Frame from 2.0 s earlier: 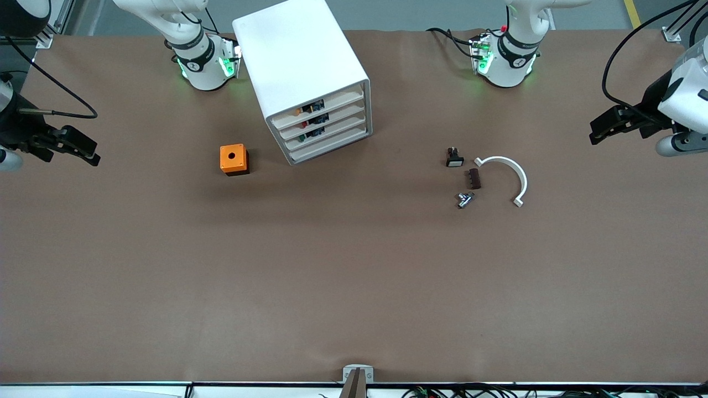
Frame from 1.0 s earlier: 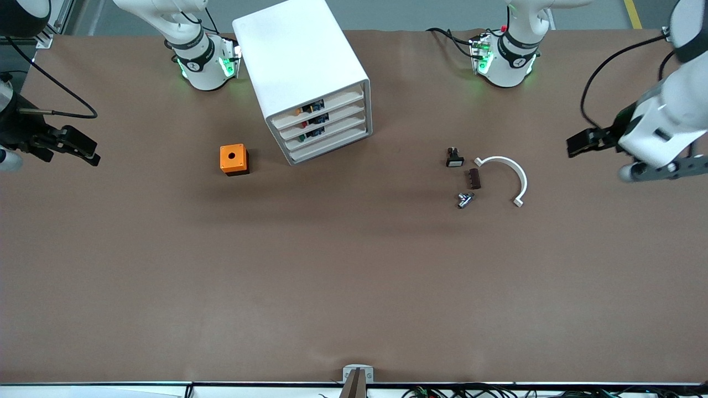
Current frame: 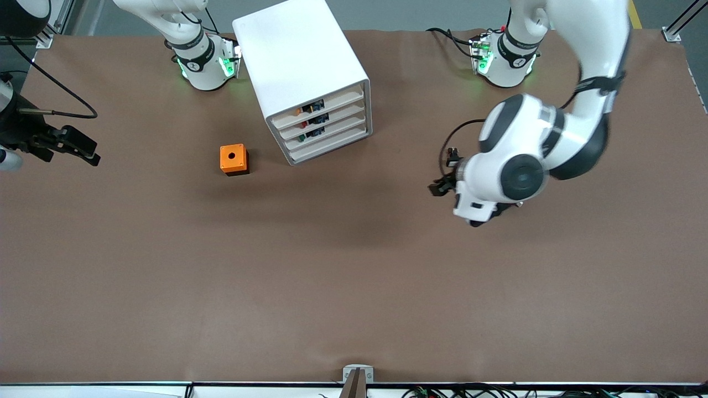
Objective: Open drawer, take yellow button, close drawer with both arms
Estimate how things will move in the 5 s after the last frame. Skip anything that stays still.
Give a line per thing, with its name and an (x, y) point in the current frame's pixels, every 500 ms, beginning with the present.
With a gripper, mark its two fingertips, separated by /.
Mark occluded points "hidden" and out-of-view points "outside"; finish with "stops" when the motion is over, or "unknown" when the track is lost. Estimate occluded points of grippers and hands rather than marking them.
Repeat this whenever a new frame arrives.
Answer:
white top drawer: (303, 70) (303, 70) (303, 70) (303, 70) (303, 70) (303, 70) (320, 109) (328, 129) (330, 135) stops
yellow push button with dark body: (310, 108) (310, 108) (310, 108) (310, 108) (310, 108) (310, 108) (325, 135) (332, 158) (334, 164) stops
robot's left gripper: (434, 183)/(463, 164) (400, 178)/(414, 149) (376, 162)/(377, 133) (355, 141)/(350, 118) (339, 117)/(336, 99) (336, 108)/(335, 103) (353, 139)/(352, 135) (362, 169)/(361, 161) (393, 202)/(389, 173) (463, 228)/(463, 193) (489, 225)/(497, 189)
robot's right gripper: (53, 158)/(96, 162) (53, 158)/(96, 162) (56, 158)/(98, 162) (60, 159)/(102, 161) (61, 158)/(104, 160) (62, 158)/(105, 159) (63, 158)/(106, 159) (98, 151)/(138, 158) (170, 137)/(203, 155) (263, 143)/(285, 168) (312, 146)/(329, 172)

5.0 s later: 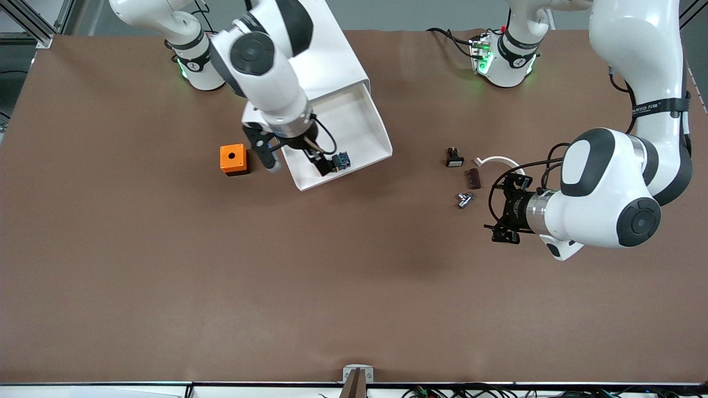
white top drawer: (330, 135) (330, 135) (330, 135) (330, 135) (330, 135) (330, 135) (321, 112) (307, 79) (303, 70) stops
yellow push button with dark body: (334, 164) (334, 164) (334, 164) (282, 182) (199, 210) (144, 236) (148, 245) (153, 247) stops
robot's left gripper: (488, 225)/(495, 189) (496, 222)/(507, 186) (492, 212)/(509, 178) (488, 208)/(520, 187) (427, 205)/(462, 192) (369, 202)/(401, 193) (342, 163)/(372, 153) (318, 125)/(346, 112) (333, 149)/(361, 132) (458, 203)/(489, 180) (556, 175)/(595, 157)
robot's right gripper: (309, 145)/(326, 171) (327, 150)/(344, 174) (332, 160)/(339, 171) (311, 165)/(320, 175) (203, 206)/(216, 212) (132, 236)/(145, 238) (145, 244)/(157, 245) (142, 247)/(161, 247) (100, 251)/(132, 249) (62, 224)/(99, 219) (45, 180)/(87, 179)

